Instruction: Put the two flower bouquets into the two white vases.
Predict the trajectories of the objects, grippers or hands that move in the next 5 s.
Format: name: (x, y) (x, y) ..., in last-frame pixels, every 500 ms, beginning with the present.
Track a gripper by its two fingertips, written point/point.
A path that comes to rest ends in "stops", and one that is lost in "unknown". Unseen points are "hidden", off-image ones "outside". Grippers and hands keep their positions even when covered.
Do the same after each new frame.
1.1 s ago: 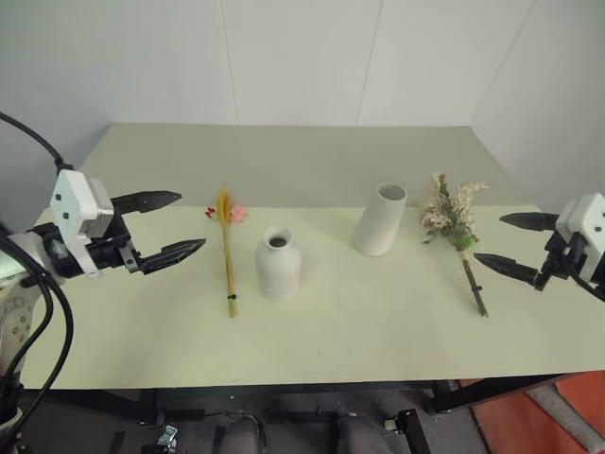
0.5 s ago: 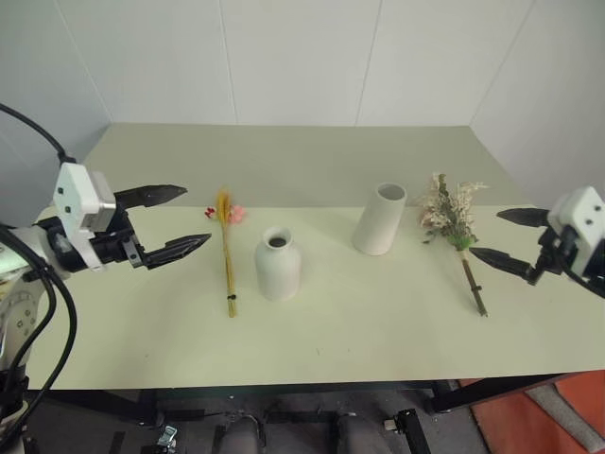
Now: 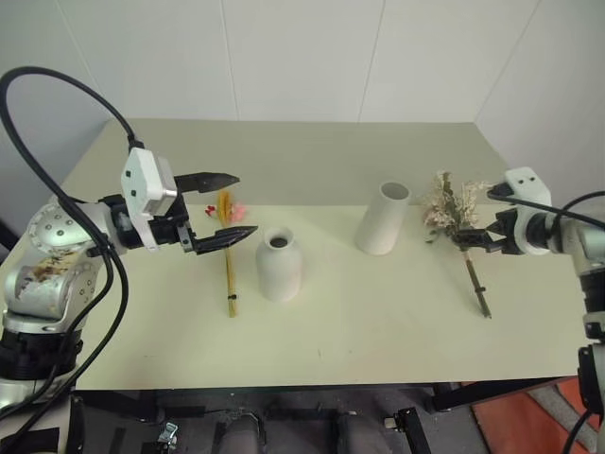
cream and pink rose bouquet: (456, 229) (456, 228) (455, 222) (531, 61) (467, 61) (431, 85) (393, 115) (405, 121) stops
left gripper: (240, 180)/(258, 227) (242, 193)/(258, 238) (242, 198)/(259, 243) (233, 196)/(251, 240) (228, 197)/(246, 242) (224, 198)/(243, 243) (218, 196)/(240, 240) (213, 159)/(202, 180) (230, 220)/(225, 209) (239, 249)/(232, 231) (246, 249)/(240, 237)
right gripper: (486, 194)/(452, 236) (468, 216)/(449, 257) (466, 245)/(460, 254) (502, 117)/(493, 116) (438, 106)/(428, 105) (416, 130)/(401, 134) (405, 160)/(377, 172) (441, 177)/(409, 198) (440, 200)/(422, 241) (445, 206)/(424, 247) (466, 212)/(445, 256)

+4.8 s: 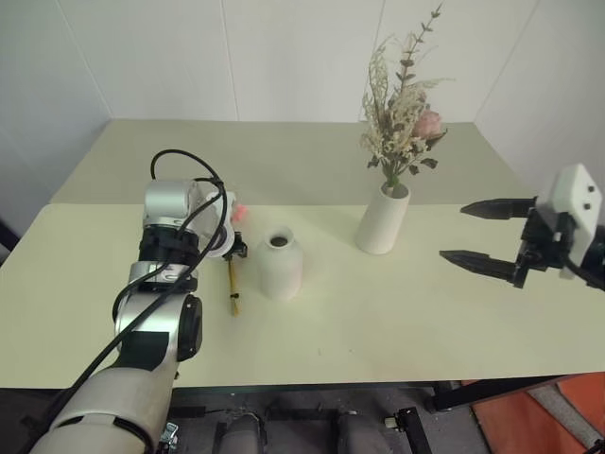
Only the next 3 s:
yellow wheat bouquet with pink flowers: (227, 242) (228, 230) (221, 121) (247, 85) (271, 104) (279, 162) (279, 175)
left gripper: (245, 254)/(238, 236) (247, 240)/(244, 238) (239, 136)/(234, 134) (265, 124)/(259, 122) (283, 159)/(278, 155) (290, 191)/(276, 176) (245, 204)/(254, 228)
right gripper: (459, 210)/(439, 253) (475, 216)/(454, 261) (481, 227)/(458, 271) (482, 230)/(458, 274) (486, 233)/(460, 276) (491, 232)/(464, 275) (492, 234)/(464, 275)

